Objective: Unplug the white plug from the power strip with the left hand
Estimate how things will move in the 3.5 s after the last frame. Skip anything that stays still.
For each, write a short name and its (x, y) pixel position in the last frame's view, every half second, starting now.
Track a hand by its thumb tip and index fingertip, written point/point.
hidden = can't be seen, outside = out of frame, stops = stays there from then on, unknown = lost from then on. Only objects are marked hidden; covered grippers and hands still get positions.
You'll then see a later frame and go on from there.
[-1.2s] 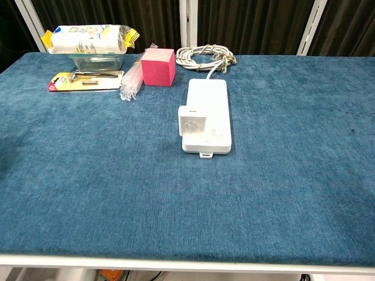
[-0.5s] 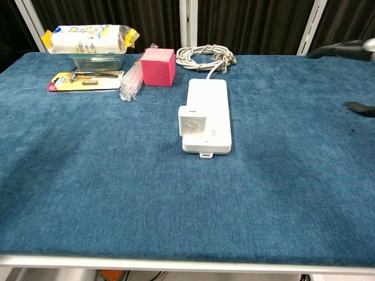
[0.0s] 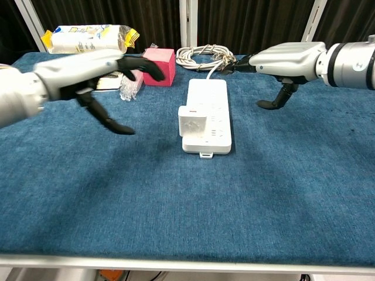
white plug: (192, 121) (192, 121) (193, 121) (192, 120) (191, 114) (190, 109) (142, 95) (109, 111)
left robot hand: (134, 132)/(163, 79) (196, 143)/(214, 105) (199, 137)/(213, 119) (199, 131)/(209, 119) (199, 125)/(209, 112) (199, 119)/(207, 106) (150, 106)/(159, 91) (93, 96)/(104, 50)
right robot hand: (257, 104)/(222, 73) (247, 109)/(212, 87) (247, 111)/(217, 92) (247, 109)/(218, 94) (248, 112)/(220, 97) (248, 115)/(218, 100) (265, 87)/(231, 64) (360, 60)/(326, 10)

